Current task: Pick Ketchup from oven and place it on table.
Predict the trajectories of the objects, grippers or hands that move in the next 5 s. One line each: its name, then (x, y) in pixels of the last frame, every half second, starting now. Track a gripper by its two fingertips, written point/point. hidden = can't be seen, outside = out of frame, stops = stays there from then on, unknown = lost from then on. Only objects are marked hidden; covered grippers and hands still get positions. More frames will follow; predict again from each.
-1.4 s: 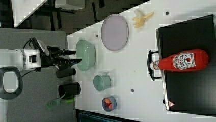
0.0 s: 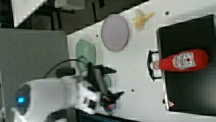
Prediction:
red ketchup bottle: (182, 61) (182, 61) (182, 61) (181, 62) (180, 62) (176, 58) (141, 56) (102, 55) (89, 56) (105, 61) (121, 66)
black robot gripper: (117, 71)/(125, 92) (145, 62)/(153, 86) (172, 54)/(179, 80) (176, 54)/(181, 75) (177, 54)/(181, 71) (172, 50)/(176, 68) (138, 48)/(145, 63) (100, 47)/(111, 59) (88, 49)/(100, 59) (104, 54)/(114, 65) (120, 60)/(128, 71)

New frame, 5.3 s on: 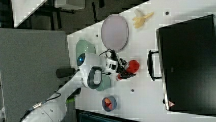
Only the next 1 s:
black robot gripper: (129, 63)/(136, 75) (117, 59)/(123, 71) (110, 56)/(115, 68)

